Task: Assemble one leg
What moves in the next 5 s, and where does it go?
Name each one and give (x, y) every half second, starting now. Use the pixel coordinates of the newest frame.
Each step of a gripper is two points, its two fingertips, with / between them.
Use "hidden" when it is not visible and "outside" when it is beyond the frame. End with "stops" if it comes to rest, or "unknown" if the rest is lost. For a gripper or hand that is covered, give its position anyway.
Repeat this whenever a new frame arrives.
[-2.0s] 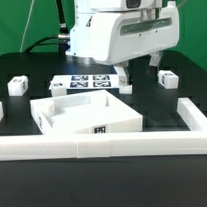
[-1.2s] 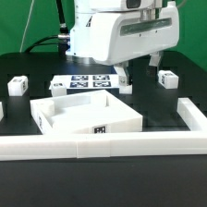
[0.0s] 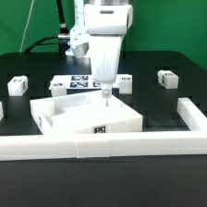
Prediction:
white square tabletop: (84, 114) (84, 114) (84, 114) (84, 114) (84, 115) (84, 115) (84, 116) (115, 117) (141, 118) (144, 118) (144, 118)
gripper: (107, 95)/(109, 83) (99, 98)/(98, 85) (86, 101)/(81, 87) (83, 107)/(76, 92) (81, 105)/(77, 96) (79, 101)/(78, 100) (80, 101)/(79, 100) (113, 101)/(113, 100) (138, 100)/(137, 99) (141, 101)/(140, 98) (142, 107)/(138, 93)

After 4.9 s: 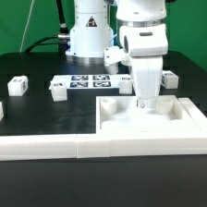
gripper: (142, 106)/(138, 94) (142, 107)/(137, 93) (145, 82)/(142, 71) (142, 80)/(143, 69) (144, 77)/(163, 69) (155, 72)/(181, 69) (155, 70)/(181, 67) (157, 68)/(181, 66) (156, 74)/(180, 72) (158, 77)/(180, 75) (161, 77)/(176, 75)

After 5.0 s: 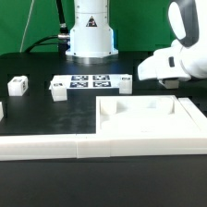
white table leg with tags: (169, 79) (168, 71) (168, 63) (168, 57) (173, 54) (175, 56) (172, 61) (173, 64) (176, 77) (178, 80) (181, 87)
gripper: (161, 77)/(176, 75) (164, 76)/(174, 75) (162, 64)/(172, 63) (161, 54)/(173, 53) (165, 53)/(177, 51) (168, 55)/(180, 53) (164, 61)/(176, 58) (163, 64)/(175, 62) (166, 80)/(180, 77) (166, 81)/(180, 78) (172, 91)/(186, 88)

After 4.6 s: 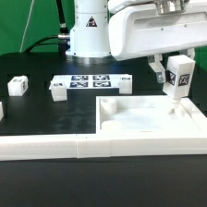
white table leg with tags: (179, 80) (182, 89) (185, 99) (186, 103) stops
gripper: (168, 81)/(181, 78) (172, 93)/(187, 90) (175, 100)/(189, 96) (175, 106)/(189, 102) (169, 107)/(194, 101) (165, 106)/(197, 99) (169, 89)/(201, 82) (174, 89)/(205, 80) (173, 92)/(204, 81) (169, 94)/(201, 84) (165, 98)/(200, 88)

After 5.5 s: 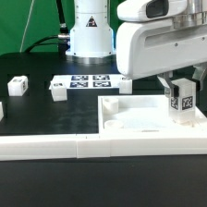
white table leg with tags: (182, 104) (183, 104) (185, 105) (187, 105) (187, 105) (187, 105) (187, 105) (185, 106) stops
gripper: (176, 95)/(192, 91) (176, 95)/(194, 92) (175, 94)/(193, 95) (175, 92)/(197, 97) (174, 92)/outside (169, 98)/outside (176, 98)/(200, 93) (179, 97)/(196, 95) (176, 96)/(194, 98) (178, 95)/(191, 99) (166, 95)/(204, 100)

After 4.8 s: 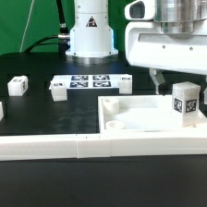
gripper: (171, 94)/(198, 100) (164, 99)/outside (167, 103)/(200, 97) (175, 101)/(193, 99) (175, 101)/(194, 103) (172, 101)/(186, 105) (166, 98)/(194, 107) (167, 101)/outside (168, 105)/outside (176, 105)/(200, 100) (175, 104)/(194, 102)

